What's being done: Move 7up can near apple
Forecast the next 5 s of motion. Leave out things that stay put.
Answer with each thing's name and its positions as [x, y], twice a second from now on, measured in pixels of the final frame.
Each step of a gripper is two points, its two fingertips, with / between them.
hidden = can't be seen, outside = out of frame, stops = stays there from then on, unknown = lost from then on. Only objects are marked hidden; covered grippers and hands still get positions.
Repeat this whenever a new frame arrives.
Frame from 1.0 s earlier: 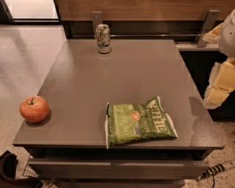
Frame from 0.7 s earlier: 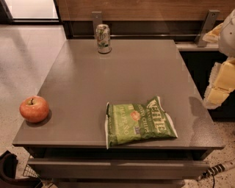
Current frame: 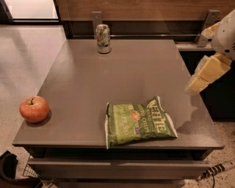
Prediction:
robot gripper: [188, 91]/[202, 34] [167, 82]/[190, 34] [145, 66]/[174, 28] [133, 52]/[166, 19] [126, 44]/[160, 15] [119, 43]/[149, 18] [112, 42]/[140, 21] [104, 42]/[130, 23] [97, 43]/[121, 25] [94, 40]/[109, 29] [95, 38]/[104, 31]

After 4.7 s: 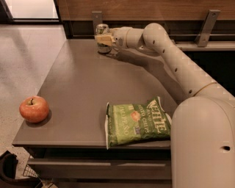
7up can: [103, 39] [102, 39] [100, 39] [102, 36] [99, 40] [94, 47] [89, 55] [79, 69] [74, 84] [72, 94] [72, 94]
robot gripper: [96, 38]/[105, 31] [95, 38]/[104, 31] [93, 38]/[102, 31] [94, 35]/[104, 27] [90, 40]/[102, 30] [84, 48]/[97, 36] [79, 56]/[93, 43] [69, 72]/[83, 56] [63, 87]/[77, 71] [60, 98]/[75, 81] [60, 99]/[75, 82]

